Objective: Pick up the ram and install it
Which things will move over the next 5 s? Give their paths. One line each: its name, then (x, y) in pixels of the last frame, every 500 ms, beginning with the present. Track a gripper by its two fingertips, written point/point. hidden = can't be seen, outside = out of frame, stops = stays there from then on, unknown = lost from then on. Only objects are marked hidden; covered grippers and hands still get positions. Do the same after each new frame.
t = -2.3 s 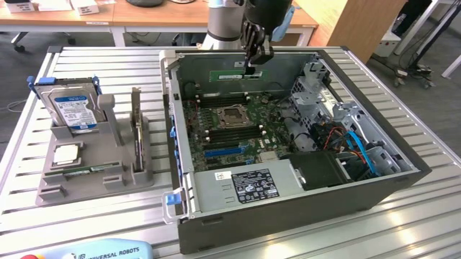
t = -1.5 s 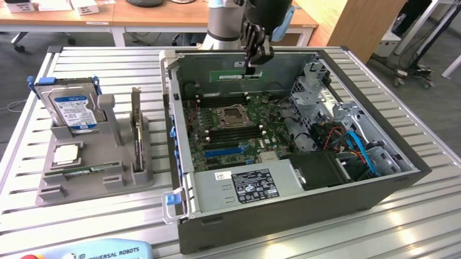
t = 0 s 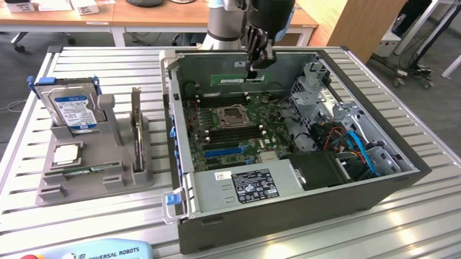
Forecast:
green RAM stick: (238, 79) (238, 81) (239, 82) (240, 84) (240, 84) (240, 85) (240, 85) (240, 87) (239, 89) stops
gripper: (250, 76)/(250, 77) (251, 78)/(251, 78) (251, 79)/(251, 80) (252, 80)/(252, 81) (252, 81)/(252, 82) (252, 81)/(252, 82) (252, 82)/(252, 82) (252, 84)/(252, 84) (251, 86)/(251, 86) stops

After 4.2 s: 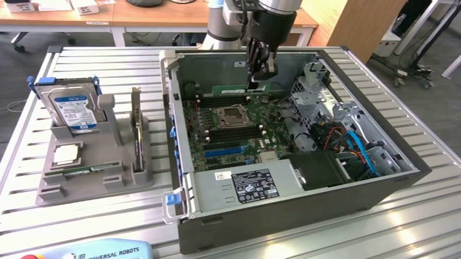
green RAM stick: (239, 90) (239, 92) (239, 93) (238, 95) (238, 96) (238, 97) (238, 98) (239, 99) (239, 100) stops
gripper: (251, 87)/(251, 87) (251, 88)/(251, 89) (250, 90)/(250, 90) (250, 91)/(250, 92) (249, 93)/(250, 93) (249, 94)/(249, 95) (249, 95)/(249, 96) (249, 96)/(249, 96) (249, 97)/(249, 97) (250, 98)/(250, 99) (251, 100)/(251, 101)

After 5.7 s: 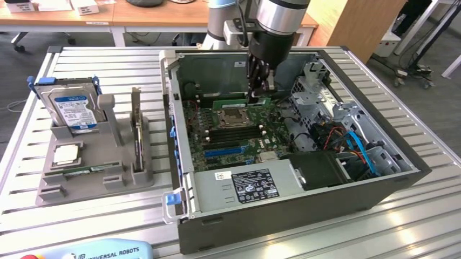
green RAM stick: (241, 104) (240, 105) (240, 106) (240, 107) (239, 109) (239, 110) (238, 111) stops
gripper: (251, 101)/(251, 102) (251, 101)/(251, 102) (251, 102)/(251, 103) (251, 104)/(251, 104) (250, 105)/(250, 105) (250, 106)/(250, 107) (249, 108)/(250, 108) (249, 109)/(249, 109) stops

